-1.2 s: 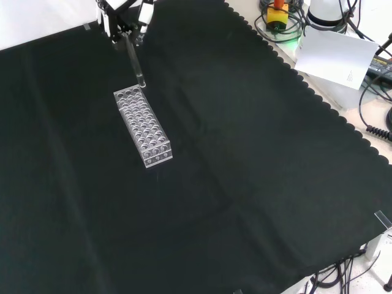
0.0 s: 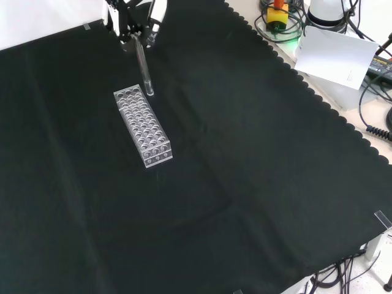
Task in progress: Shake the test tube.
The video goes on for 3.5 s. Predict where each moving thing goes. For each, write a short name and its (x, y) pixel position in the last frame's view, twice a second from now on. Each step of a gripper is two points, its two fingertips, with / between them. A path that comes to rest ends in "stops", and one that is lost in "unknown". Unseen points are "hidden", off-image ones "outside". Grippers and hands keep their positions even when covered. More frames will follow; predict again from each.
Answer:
clear glass test tube: (143, 65) (141, 64) (130, 44) (121, 25) (123, 31) (128, 52) (130, 68) (126, 63)
robot gripper: (131, 47)/(146, 43) (128, 45)/(143, 42) (119, 27)/(132, 24) (111, 10)/(124, 7) (112, 15)/(125, 12) (116, 36)/(129, 32) (118, 51)/(133, 47) (114, 47)/(128, 43)

